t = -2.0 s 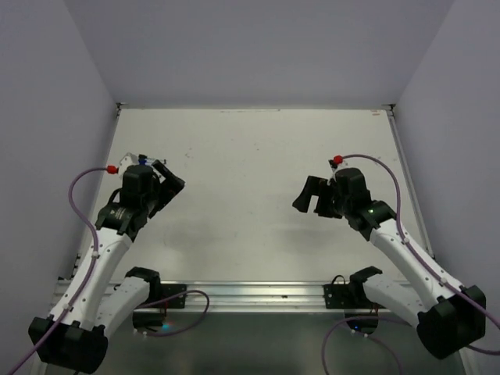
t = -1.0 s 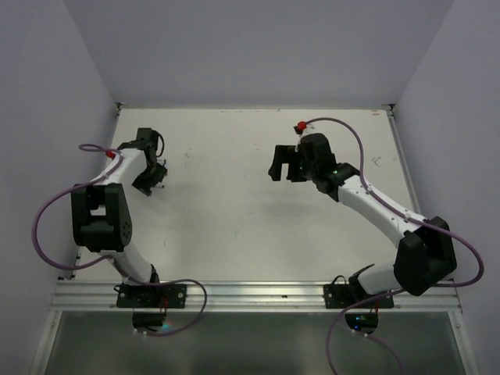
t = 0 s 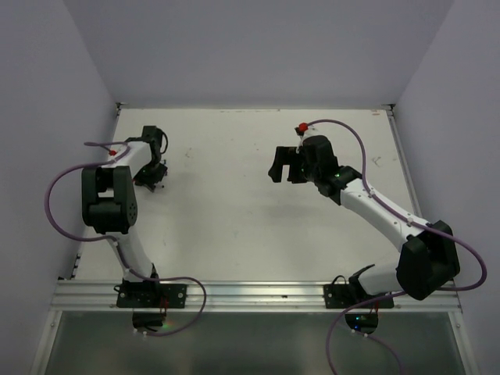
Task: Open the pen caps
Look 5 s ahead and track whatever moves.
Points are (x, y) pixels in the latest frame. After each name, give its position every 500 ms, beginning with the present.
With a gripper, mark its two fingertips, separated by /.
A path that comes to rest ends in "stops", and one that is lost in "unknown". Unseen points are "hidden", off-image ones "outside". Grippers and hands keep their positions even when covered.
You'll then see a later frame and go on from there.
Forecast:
white pen body with black end: (153, 186) (152, 185) (158, 186) (201, 183) (234, 183) (241, 187) (248, 191) stops
black pen cap: hidden hidden hidden (231, 166) (236, 169) (243, 172) (251, 176) stops
robot's left gripper: (152, 191)/(158, 181) (152, 192)/(156, 186) (153, 198)/(153, 198) (206, 177)/(206, 177) (247, 190)/(247, 190) (251, 196)/(251, 196) (252, 197)/(252, 197) (250, 197)/(250, 197) (248, 197)/(248, 197) (248, 197)/(248, 198) (244, 197)/(250, 198)
robot's right gripper: (270, 172)/(294, 171) (270, 173)/(294, 171) (271, 172)/(296, 170) (272, 179)/(294, 180) (264, 179)/(276, 180) (258, 177)/(269, 177) (251, 174)/(261, 175) (249, 176)/(256, 177) (248, 178)/(249, 178) stops

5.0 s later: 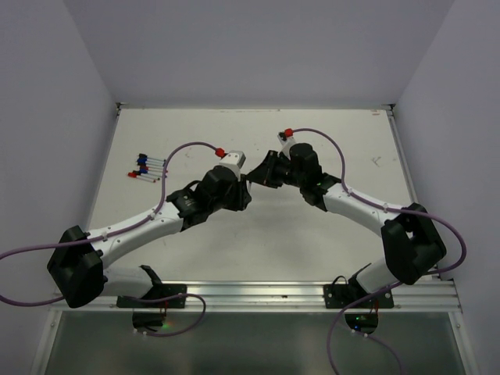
white pen body with black end: (248, 192) (249, 193) (255, 187) (257, 183) hidden hidden hidden hidden (265, 215) stops
black pen cap: (251, 178) (252, 179) (258, 170) (262, 166) hidden hidden hidden (307, 213) (300, 215) (296, 216) (294, 215)
robot's left gripper: (244, 197)/(250, 198) (251, 199)/(251, 199) (256, 194)/(256, 194) (255, 186)/(255, 186) (245, 220)/(245, 220) (241, 225)/(241, 225) (224, 225)/(224, 225) (238, 222)/(238, 222) (259, 221)/(259, 221) (262, 222)/(262, 222) (264, 219)/(264, 219)
robot's right gripper: (247, 177)/(248, 177) (247, 177)/(249, 178) (253, 170)/(252, 170) (256, 162)/(257, 162) (286, 166)/(289, 166) (286, 177)/(289, 177) (304, 203)/(307, 202) (304, 211)/(307, 211) (297, 215)/(300, 215) (292, 216)/(295, 216) (290, 215)/(293, 215)

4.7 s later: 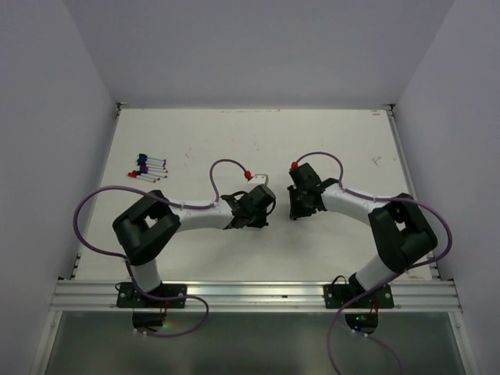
white pen body with red end: (144, 178) (144, 178) (144, 178) (144, 178) (144, 178) hidden hidden (144, 178) (144, 178) (141, 180) (152, 168)
robot's left gripper: (263, 220)/(263, 220) (265, 218)/(265, 218) (265, 217)/(268, 217) (264, 217)/(270, 217) (250, 216)/(264, 215) (196, 185)/(210, 178) (147, 193)/(155, 186) (144, 190)/(150, 182) (142, 185)/(148, 178) (141, 185)/(146, 180) (141, 189)/(141, 189)
robot's right gripper: (292, 216)/(294, 215) (289, 215)/(292, 215) (285, 214)/(293, 214) (284, 213)/(292, 213) (281, 212)/(298, 210) (277, 185)/(303, 183) (274, 184)/(300, 182) stops

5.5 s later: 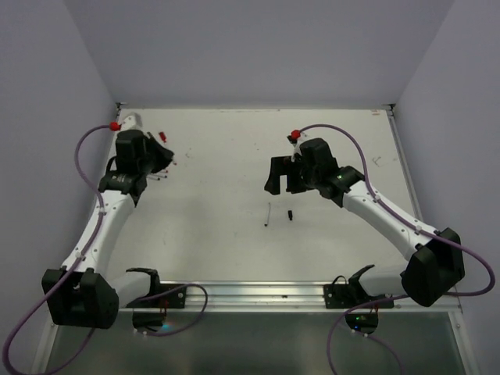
white pen body with red end: (169, 151) (236, 180) (254, 196) (259, 198) (261, 200) (260, 199) (258, 198) (259, 189) (260, 189) (256, 199) (264, 198)
red pen cap: (162, 137) (237, 165) (257, 182) (262, 184) (263, 186) (263, 185) (262, 183) (263, 174) (263, 173) (263, 183) (271, 183)
robot's left gripper: (172, 154)/(172, 154) (245, 192)/(245, 192) (254, 199)/(254, 199) (260, 200)/(260, 200) (255, 198)/(264, 200) (257, 199)/(263, 201) (265, 203)/(265, 203) (264, 196)/(264, 196) (269, 198)/(269, 198) (252, 201)/(252, 201) (274, 196)/(274, 196)
robot's right gripper: (266, 187)/(290, 184) (258, 180)/(278, 179) (254, 177)/(269, 177) (255, 181)/(262, 182) (257, 184)/(259, 184) (257, 183)/(259, 183) (257, 184)/(258, 184) (257, 176)/(257, 176) (268, 178)/(271, 178) (255, 182)/(256, 181) (270, 171)/(271, 170)

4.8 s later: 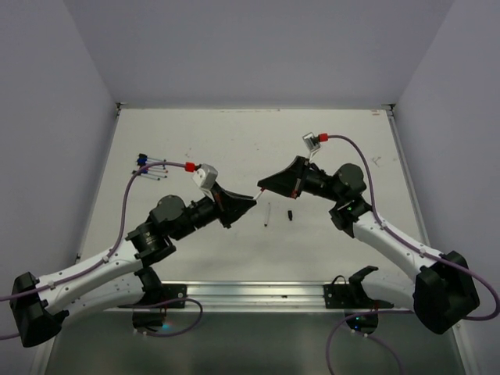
white pen body with red end: (255, 200) (275, 196) (282, 191) (281, 191) (279, 188) (273, 188) hidden (232, 184) (250, 193) (250, 212) (258, 217)
red pen cap: (264, 186) (280, 180) (287, 174) (286, 174) (284, 172) (279, 170) hidden hidden hidden (304, 200) (308, 214)
robot's left gripper: (255, 200)/(255, 200) (283, 194)/(283, 194) (274, 206)/(289, 213) (269, 201)/(288, 208) (285, 191)/(285, 191) (281, 195)/(281, 195) (273, 187)/(273, 187) (245, 196)/(245, 196) (254, 194)/(254, 194) (245, 214)/(245, 214) (253, 220)/(253, 220)
robot's right gripper: (260, 181)/(260, 181) (277, 167)/(279, 167) (282, 167)/(284, 167) (280, 167)/(282, 168) (279, 165)/(281, 166) (271, 166)/(271, 164) (269, 160)/(272, 160) (288, 160)/(291, 160) (285, 166)/(288, 166) (301, 199)/(305, 199) (304, 214)/(308, 213)

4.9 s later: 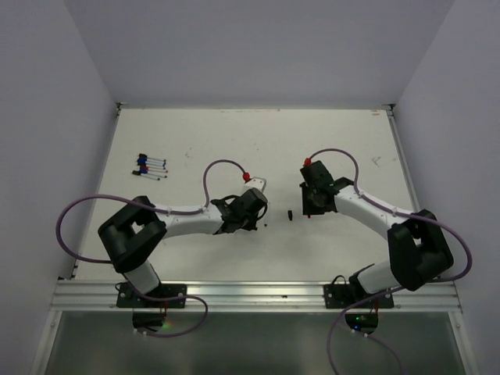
robot's left gripper: (252, 220)/(252, 220) (262, 216)/(262, 216) (258, 212)/(262, 213) (257, 212)/(263, 213) (241, 206)/(254, 207) (194, 185)/(207, 180) (147, 194)/(155, 184) (147, 186)/(154, 176) (147, 186)/(154, 176) (146, 188)/(153, 179) (148, 187)/(148, 187)
robot's right gripper: (305, 212)/(308, 212) (300, 215)/(304, 215) (299, 215)/(304, 214) (298, 215)/(304, 215) (295, 215)/(306, 214) (283, 193)/(309, 191) (275, 188)/(300, 186) (274, 189)/(299, 187) (274, 189)/(299, 187) (275, 189)/(299, 186) (277, 186)/(302, 183)

